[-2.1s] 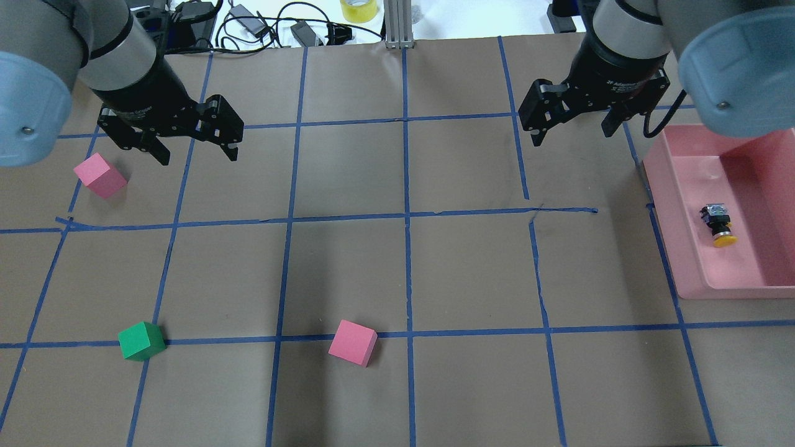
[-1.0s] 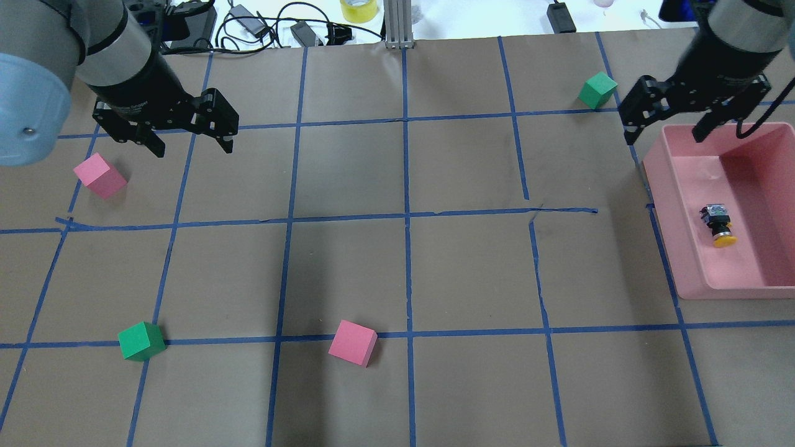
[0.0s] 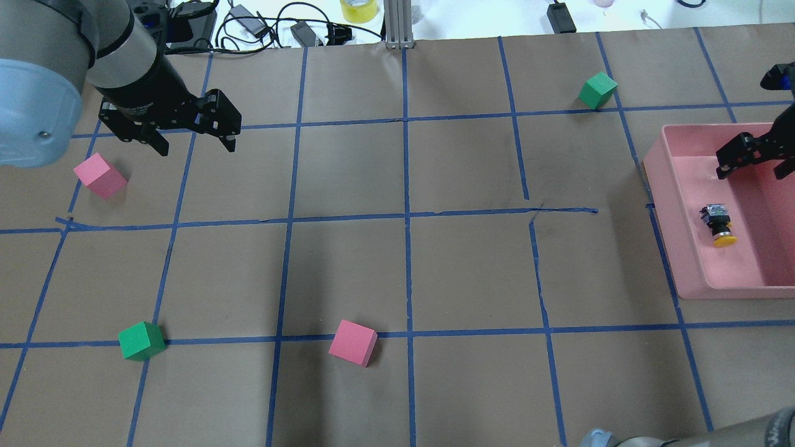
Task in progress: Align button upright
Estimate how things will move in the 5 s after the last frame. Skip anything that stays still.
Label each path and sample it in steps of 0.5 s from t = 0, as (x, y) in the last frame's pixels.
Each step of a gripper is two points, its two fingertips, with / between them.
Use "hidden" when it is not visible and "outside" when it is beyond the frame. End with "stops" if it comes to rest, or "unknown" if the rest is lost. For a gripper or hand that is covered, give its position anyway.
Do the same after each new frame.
black push button with yellow cap: (718, 225) (718, 225) (718, 225) (718, 225) (718, 225) (718, 225) (725, 220) (739, 191) (684, 145) (512, 162) (415, 199)
robot's right gripper: (718, 187)/(771, 188) (707, 199)/(756, 200) (705, 203)/(752, 201) (704, 206)/(751, 202) (696, 212)/(741, 208) (695, 215)/(735, 212) (709, 211)/(728, 209) (730, 180)/(751, 177) (662, 133)/(684, 129) (498, 145)/(519, 144) (404, 185)/(424, 185)

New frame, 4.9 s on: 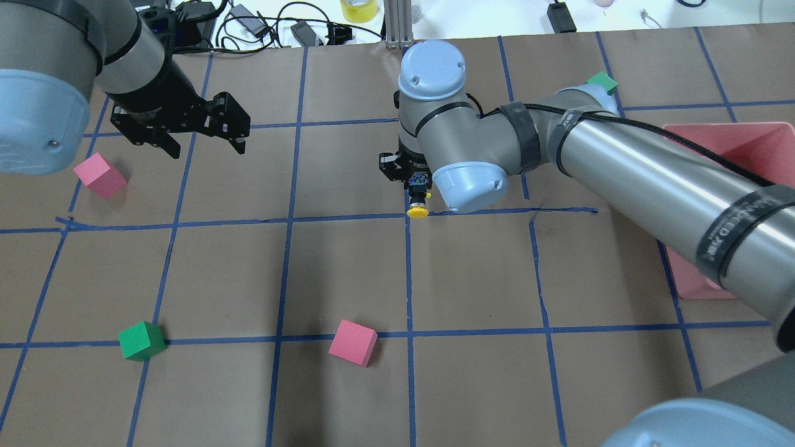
black push button with yellow cap: (417, 197) (401, 214) (402, 221) stops
robot's left gripper: (180, 153)/(240, 149) (180, 154)/(240, 149) (179, 152)/(239, 147) (175, 151)/(236, 146) (173, 152)/(234, 149) (181, 158)/(242, 153) (235, 185)/(294, 178) (315, 223)/(367, 216) (341, 246)/(388, 239) (355, 249)/(398, 248) (368, 237)/(410, 238)
robot's right gripper: (409, 182)/(429, 182) (393, 199)/(411, 200) (394, 207)/(413, 207) (390, 209)/(420, 209) (423, 183)/(470, 179) (507, 144)/(569, 141) (532, 117)/(602, 112) (529, 126)/(598, 120) stops

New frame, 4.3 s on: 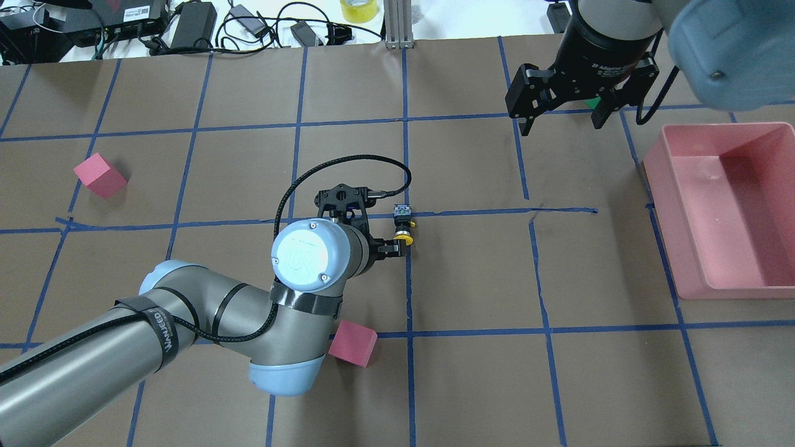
black push button with yellow cap: (402, 226) (402, 226) (402, 226) (402, 226) (406, 222) (408, 217) (398, 204) (387, 199) (391, 209) (401, 220) (405, 227)
robot's left gripper: (346, 250)/(391, 247) (364, 242)/(406, 242) (373, 237)/(414, 238) (381, 235)/(419, 236) (396, 233)/(413, 232) (405, 217)/(421, 214) (401, 211)/(414, 201) (384, 209)/(390, 194) (397, 218)/(400, 203) (411, 231)/(413, 216) (414, 239)/(416, 224)

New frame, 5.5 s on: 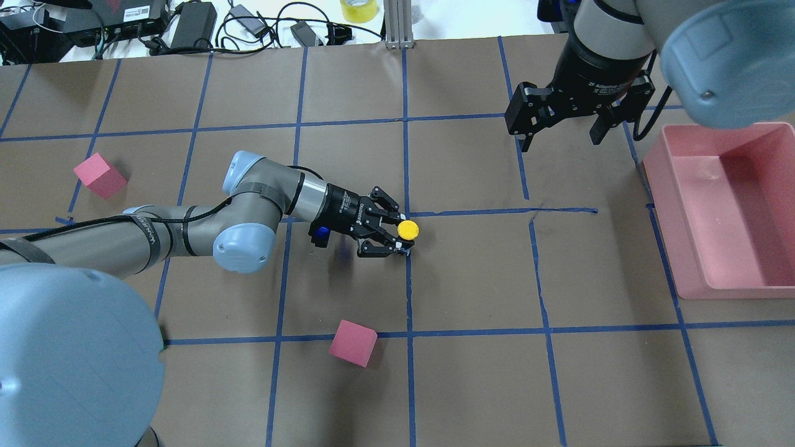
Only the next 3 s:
robot's left gripper: (413, 244)/(415, 229) (406, 254)/(410, 223) (382, 255)/(390, 216) (332, 213)/(347, 174) (260, 156)/(302, 125) (222, 122)/(277, 109) (189, 139)/(249, 138)

